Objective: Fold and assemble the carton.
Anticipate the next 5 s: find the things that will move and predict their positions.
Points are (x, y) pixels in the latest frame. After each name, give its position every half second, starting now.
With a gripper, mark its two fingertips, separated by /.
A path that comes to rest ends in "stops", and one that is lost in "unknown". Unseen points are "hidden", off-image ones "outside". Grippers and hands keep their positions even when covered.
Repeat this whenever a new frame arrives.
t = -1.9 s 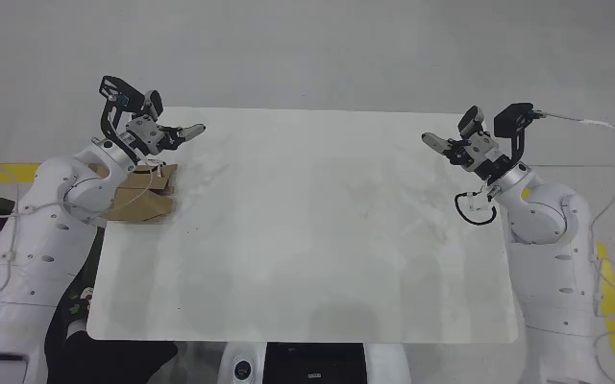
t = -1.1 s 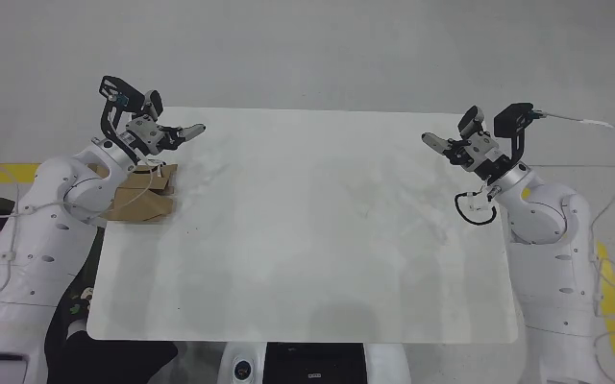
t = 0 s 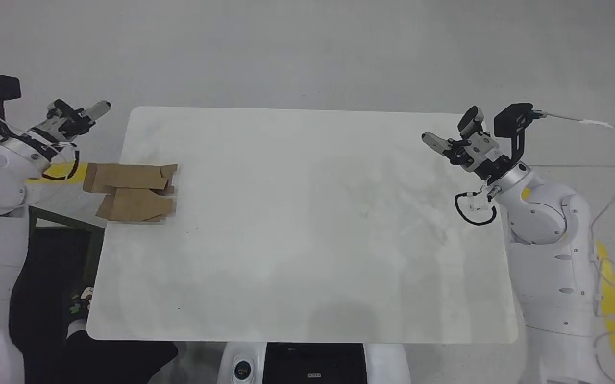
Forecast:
brown cardboard carton: (135, 191) (135, 191) (135, 191) (135, 191) (135, 190) (138, 177) (154, 146) (190, 110) (249, 108) (278, 128) (283, 149)
robot's left gripper: (70, 108)/(108, 103) (40, 132)/(79, 117) (48, 161)/(88, 147) (65, 175)/(105, 166) (80, 175)/(107, 167) (94, 154)/(94, 154) (107, 111)/(107, 110) (153, 65)/(153, 65) (218, 59)/(218, 59) (250, 78)/(250, 78) (259, 100)/(259, 100)
robot's right gripper: (421, 139)/(460, 111) (421, 139)/(460, 111) (421, 139)/(460, 111) (421, 139)/(460, 111) (421, 139)/(460, 111) (421, 139)/(460, 111) (421, 139)/(460, 111) (421, 139)/(460, 111) (421, 139)/(460, 111) (421, 139)/(459, 111) (389, 153)/(395, 134)

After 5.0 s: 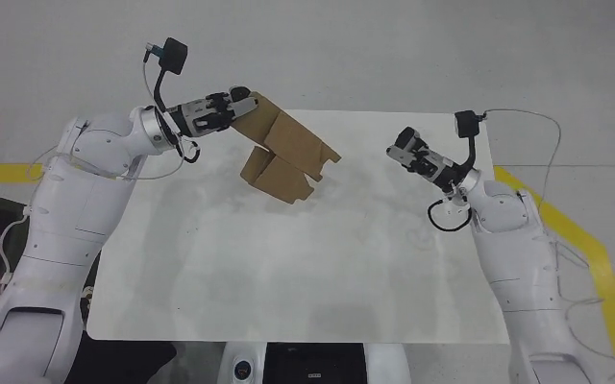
brown cardboard carton: (283, 149) (286, 160) (286, 168) (284, 173) (291, 161) (308, 130) (309, 132) (303, 131) (294, 130) (283, 130) (273, 132)
robot's left gripper: (259, 100)/(259, 100) (264, 111)/(264, 111) (263, 115)/(263, 115) (265, 121)/(265, 121) (244, 90)/(248, 103) (224, 100)/(233, 114) (227, 106)/(236, 126) (227, 120)/(234, 133) (244, 150)/(239, 156) (255, 161)/(250, 155) (262, 157)/(262, 150)
robot's right gripper: (389, 153)/(395, 134) (351, 178)/(347, 154) (334, 189)/(329, 164) (325, 178)/(324, 178) (332, 169)/(332, 169) (348, 139)/(348, 139) (348, 140)/(348, 140) (346, 139)/(346, 139) (335, 137)/(335, 137) (316, 138)/(316, 138) (309, 138)/(309, 139)

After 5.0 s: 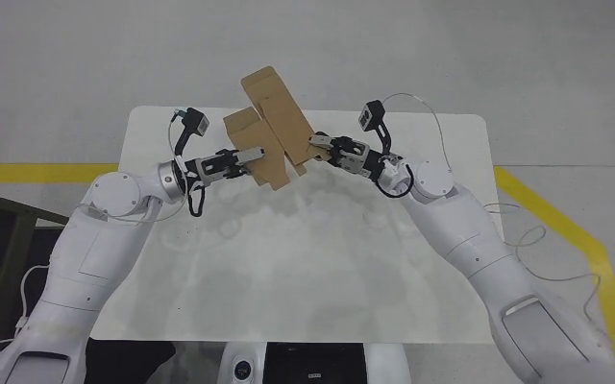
brown cardboard carton: (273, 132) (265, 127) (266, 148) (276, 165) (285, 183) (290, 170) (293, 149) (295, 133) (294, 134) (292, 136) (288, 142)
robot's left gripper: (262, 157)/(262, 150) (260, 150)/(260, 150) (255, 168)/(255, 168) (264, 200)/(264, 200) (271, 204)/(271, 204) (269, 192)/(269, 191) (250, 157)/(240, 136) (258, 162)/(257, 134) (262, 160)/(261, 131) (268, 144)/(268, 144) (262, 146)/(262, 146)
robot's right gripper: (309, 138)/(309, 139) (316, 129)/(311, 141) (345, 143)/(331, 162) (337, 142)/(328, 162) (309, 155)/(304, 165) (301, 162)/(301, 162) (318, 130)/(318, 131) (318, 118)/(318, 119) (313, 121)/(313, 122) (311, 122)/(311, 122) (334, 120)/(324, 138)

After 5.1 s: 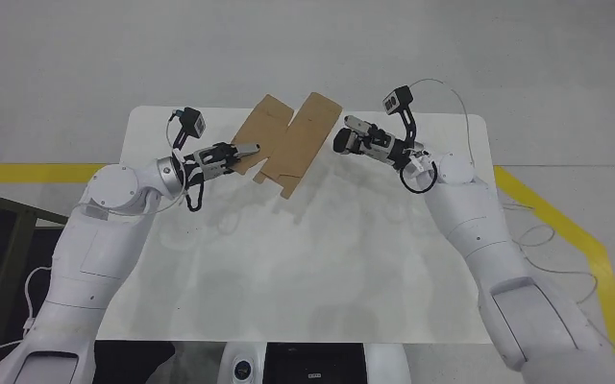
brown cardboard carton: (286, 144) (283, 173) (282, 198) (286, 205) (286, 207) (286, 207) (285, 205) (285, 197) (288, 186) (287, 182) (286, 180)
robot's left gripper: (260, 147)/(260, 147) (252, 171)/(252, 171) (253, 196)/(253, 196) (258, 199)/(258, 199) (259, 200)/(259, 200) (259, 200)/(259, 200) (258, 200)/(258, 200) (254, 195)/(252, 189) (249, 184)/(239, 161) (248, 183)/(237, 158) (250, 174)/(239, 147)
robot's right gripper: (348, 119)/(333, 137) (351, 136)/(342, 156) (347, 155)/(339, 175) (332, 176)/(326, 191) (327, 185)/(321, 197) (321, 191)/(318, 201) (311, 200)/(311, 200) (314, 193)/(314, 193) (318, 185)/(318, 185) (321, 179)/(321, 180) (315, 180)/(315, 181)

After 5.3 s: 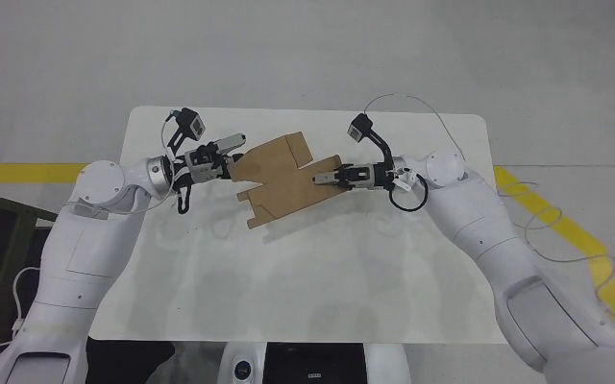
brown cardboard carton: (285, 180) (286, 178) (286, 176) (287, 174) (287, 172) (284, 166) (281, 160) (283, 168) stops
robot's left gripper: (251, 167)/(243, 136) (248, 166)/(241, 137) (252, 158)/(251, 145) (250, 159)/(252, 151) (257, 164)/(258, 161) (258, 166)/(258, 166) (251, 155)/(251, 154) (253, 164)/(253, 164) (252, 163)/(252, 163) (250, 161)/(250, 161) (244, 158)/(246, 154)
robot's right gripper: (312, 180)/(312, 180) (313, 174)/(313, 175) (312, 176)/(312, 176) (313, 175)/(313, 175) (313, 174)/(313, 174) (313, 174)/(313, 174) (324, 167)/(326, 172) (330, 147)/(325, 151) (333, 161)/(330, 166) (323, 169)/(323, 169) (323, 170)/(323, 170)

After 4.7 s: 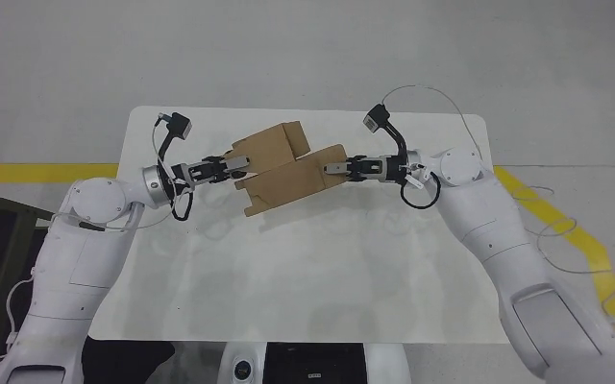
brown cardboard carton: (284, 167) (284, 168) (285, 167) (281, 175) (277, 184) (276, 189) (276, 190) (281, 187) (284, 187) stops
robot's left gripper: (247, 161)/(249, 159) (247, 158)/(248, 156) (249, 158)/(249, 157) (251, 163)/(251, 162) (257, 171)/(257, 171) (259, 175)/(259, 175) (259, 177)/(259, 177) (258, 176)/(258, 176) (258, 178)/(258, 178) stops
robot's right gripper: (324, 169)/(324, 169) (323, 169)/(323, 169) (325, 167)/(325, 167) (344, 141)/(339, 145) (309, 168)/(305, 172) (299, 173)/(298, 175) (297, 169)/(296, 172) (296, 166)/(291, 172) (295, 171)/(291, 176) (288, 173)/(286, 176) (284, 177)/(284, 177)

